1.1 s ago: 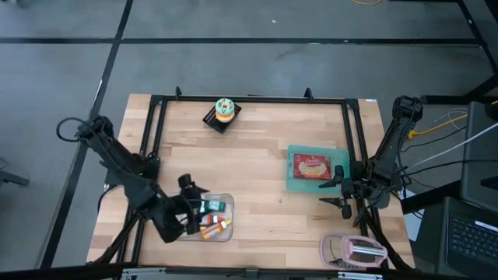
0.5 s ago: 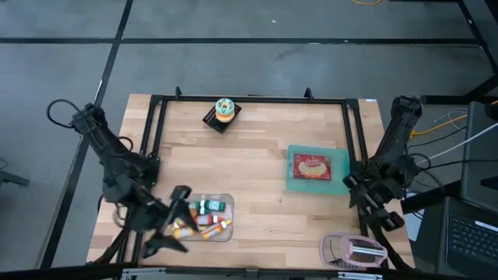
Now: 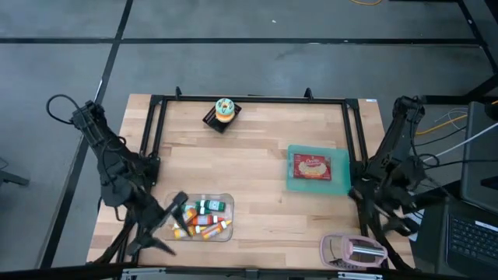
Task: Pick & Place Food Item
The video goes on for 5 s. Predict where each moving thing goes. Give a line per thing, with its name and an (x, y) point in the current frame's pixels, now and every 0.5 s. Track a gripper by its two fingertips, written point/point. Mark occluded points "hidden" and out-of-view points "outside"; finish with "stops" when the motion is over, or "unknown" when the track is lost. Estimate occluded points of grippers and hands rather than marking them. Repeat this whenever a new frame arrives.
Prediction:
robot's left gripper: (191, 238)/(177, 255) (160, 224)/(143, 232) (157, 215)/(142, 221) (184, 201)/(174, 212) stops
robot's right gripper: (376, 236)/(361, 224) (390, 233)/(376, 228) (383, 229)/(369, 224) (376, 234)/(362, 229) (365, 237)/(352, 232) (399, 229)/(384, 226) (385, 232)/(371, 228) (371, 231)/(358, 226) (368, 229)/(355, 224) stops

